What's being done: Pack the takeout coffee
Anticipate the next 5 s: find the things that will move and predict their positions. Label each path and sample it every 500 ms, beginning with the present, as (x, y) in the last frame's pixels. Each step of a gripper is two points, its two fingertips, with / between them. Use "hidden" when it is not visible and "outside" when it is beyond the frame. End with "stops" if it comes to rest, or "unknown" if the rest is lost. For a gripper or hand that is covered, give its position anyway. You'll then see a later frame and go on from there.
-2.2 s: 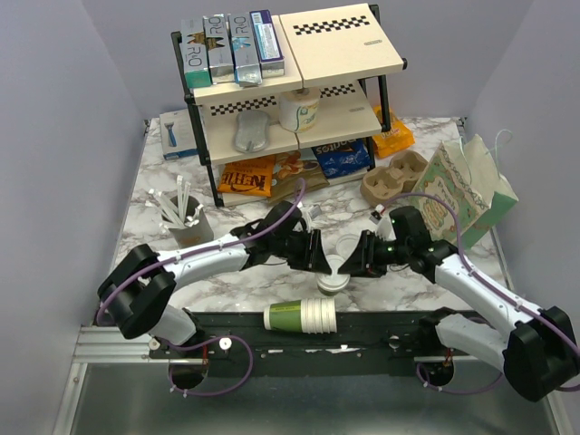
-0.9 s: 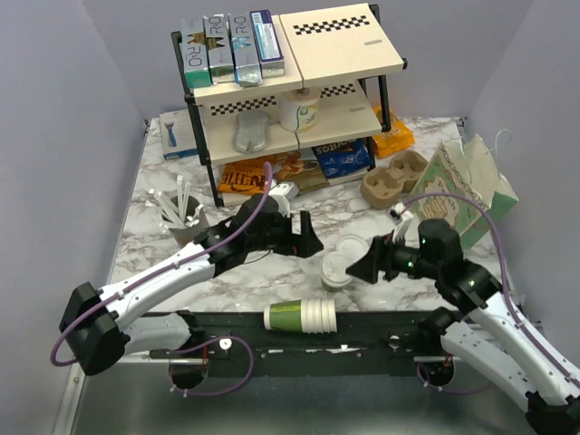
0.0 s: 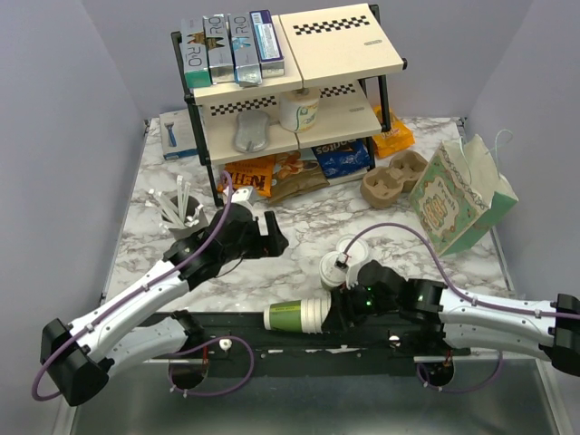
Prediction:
stack of green paper cups: (300, 316) (296, 295) (290, 267) (281, 251) (277, 242) (279, 230) (281, 218) stops
green coffee cup with white lid: (335, 271) (333, 273) (330, 275) (328, 273) (324, 272) stops
robot's left gripper: (259, 243)/(287, 242) (244, 231)/(272, 229) (229, 232)/(259, 229) (223, 233)/(253, 230) (211, 230)/(242, 225) (200, 234)/(232, 227) (201, 234)/(232, 227) (202, 234)/(233, 227) (209, 235)/(240, 230) (226, 239)/(255, 236) (228, 236)/(258, 234)
robot's right gripper: (322, 328)/(333, 320) (314, 316)/(316, 315) (300, 276)/(301, 275) (289, 257)/(291, 253) (278, 242)/(281, 232) (276, 240)/(278, 234) (271, 224)/(273, 218) (271, 220)/(277, 204) (278, 219)/(301, 191) (330, 297)/(348, 274) (322, 296)/(343, 275)

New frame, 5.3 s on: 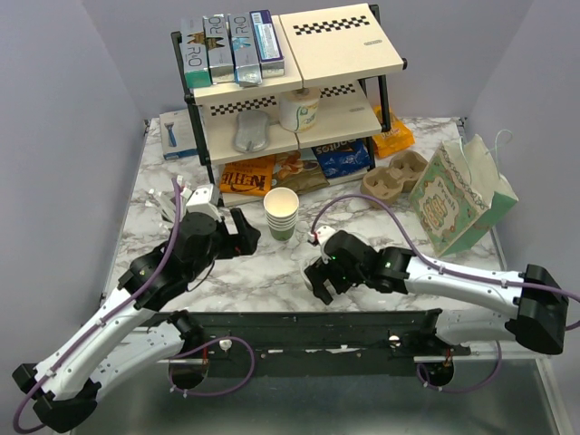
green coffee cup with white lid: (321, 272) (286, 266) (256, 263) (239, 262) (236, 260) (237, 261) (237, 261) (239, 262) (249, 257) (273, 238) (283, 234)
robot's left gripper: (229, 234)/(258, 232) (227, 230)/(257, 228) (225, 232)/(255, 230) (209, 235)/(240, 226) (184, 236)/(215, 222) (188, 230)/(218, 216) (172, 212)/(203, 195) (168, 219)/(199, 202) (171, 221)/(202, 205) (210, 208)/(237, 202) (253, 210)/(278, 212)
robot's right gripper: (315, 293)/(335, 272) (281, 282)/(299, 260) (277, 282)/(294, 260) (254, 277)/(266, 248) (226, 269)/(235, 238) (244, 276)/(252, 243) (231, 275)/(238, 244) (233, 278)/(239, 250) (243, 275)/(250, 249) (264, 258)/(276, 230) (269, 251)/(283, 223)

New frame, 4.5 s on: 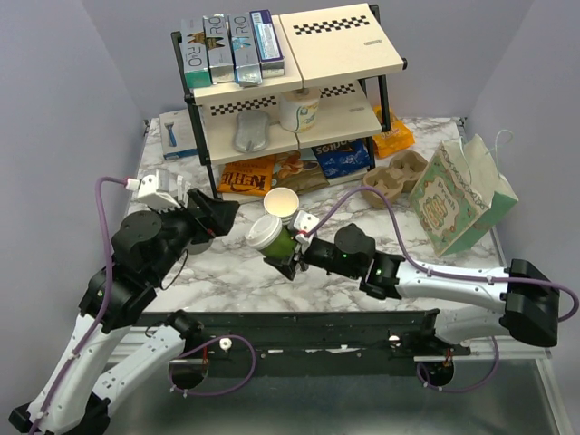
green coffee cup with white lid: (273, 238) (283, 234) (290, 229) (292, 221) (293, 215) (292, 216) (289, 228) (285, 240) (284, 254) (281, 260) (274, 259)
robot's left gripper: (210, 208)/(238, 202) (253, 210)/(278, 212) (261, 216)/(281, 216) (275, 212)/(284, 208) (278, 204)/(281, 201) (275, 204)/(279, 202) (272, 216)/(278, 214) (270, 223)/(276, 222) (273, 242)/(278, 243) (272, 245)/(277, 246) (256, 245)/(267, 246)
robot's right gripper: (264, 258)/(276, 230) (269, 251)/(283, 223) (275, 241)/(292, 215) (275, 232)/(294, 205) (277, 225)/(297, 198) (275, 226)/(298, 195) (271, 239)/(292, 207) (288, 255)/(307, 227) (310, 262)/(332, 238) (312, 256)/(336, 235) (312, 251)/(338, 231)

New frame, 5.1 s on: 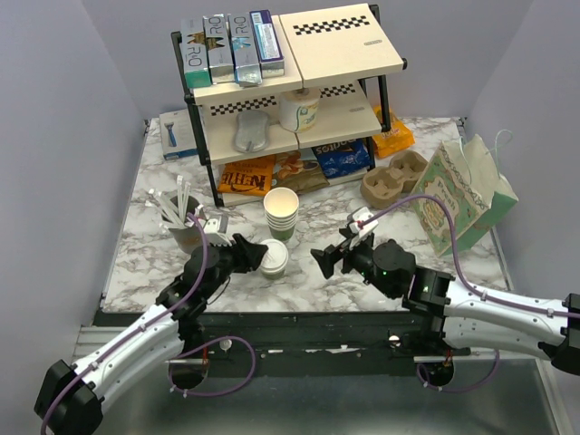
stack of white lids: (352, 253) (352, 253) (352, 253) (354, 252) (344, 236) (332, 216) (328, 208) stops
robot's left gripper: (254, 245)/(266, 246) (242, 243)/(266, 243) (241, 230)/(264, 229) (231, 228)/(255, 226) (222, 226)/(246, 223) (218, 223)/(243, 219) (216, 221)/(241, 216) (214, 217)/(240, 214) (207, 218)/(234, 216) stops
robot's right gripper: (312, 249)/(338, 230) (330, 233)/(360, 226) (345, 266)/(373, 271) (338, 272)/(363, 275) (333, 254)/(357, 255) (316, 221)/(341, 221) (339, 224)/(369, 222) (361, 183)/(386, 163) (363, 190)/(375, 175) (366, 189)/(375, 180) (367, 188)/(374, 181)

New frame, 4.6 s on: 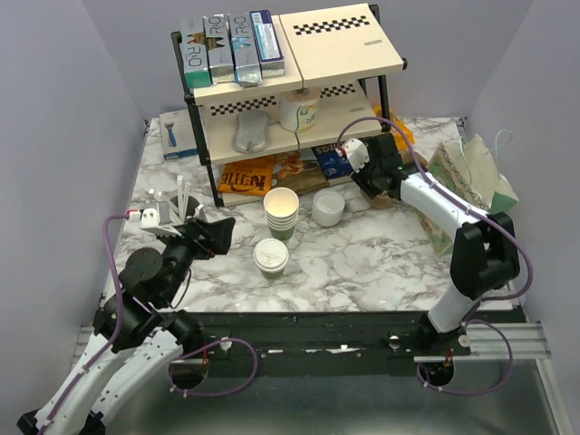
brown pulp cup carriers: (394, 179) (394, 179) (394, 179) (394, 179) (389, 185) (385, 197) (383, 207) stops
green patterned paper bag: (462, 195) (462, 195) (462, 195) (462, 195) (463, 195) (467, 199) (472, 203) (473, 203) (475, 204) stops
robot's left gripper: (206, 220)/(233, 218) (206, 220)/(233, 218) (208, 220)/(235, 218) (208, 219)/(235, 217) (214, 217)/(241, 216) (244, 211)/(270, 216) (254, 196)/(279, 206) (281, 201)/(306, 214) (323, 219)/(350, 223) (338, 220)/(359, 218) (351, 218)/(368, 215)
robot's right gripper: (367, 189)/(375, 180) (366, 189)/(373, 181) (366, 189)/(372, 183) (366, 189)/(369, 187) (363, 189)/(365, 187) (362, 210)/(364, 209) (357, 214)/(360, 213) (356, 212)/(358, 211) (358, 215)/(360, 214) (361, 211)/(363, 210) (364, 209)/(365, 208)

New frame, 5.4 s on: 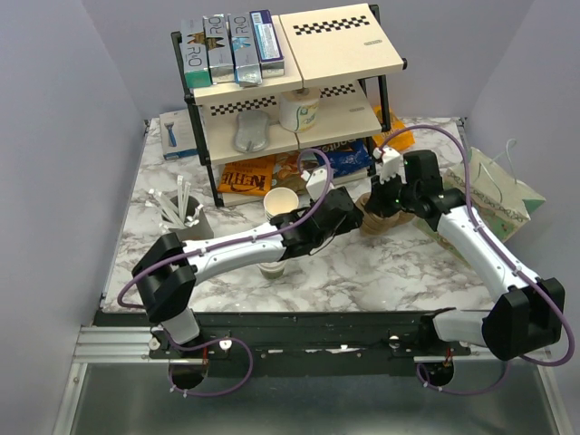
green patterned paper bag: (478, 206) (478, 206) (478, 206) (478, 206) (478, 206) (478, 206) (478, 206) (478, 206) (480, 205) (485, 203) (492, 200)
robot's right gripper: (365, 207)/(366, 206) (365, 208)/(365, 207) (365, 208)/(365, 207) (366, 202)/(366, 202) (374, 191)/(374, 191) (375, 183)/(375, 183) (376, 183)/(376, 183) (374, 189)/(401, 185) (390, 202)/(412, 221) (394, 195)/(411, 214) (394, 200)/(409, 220)

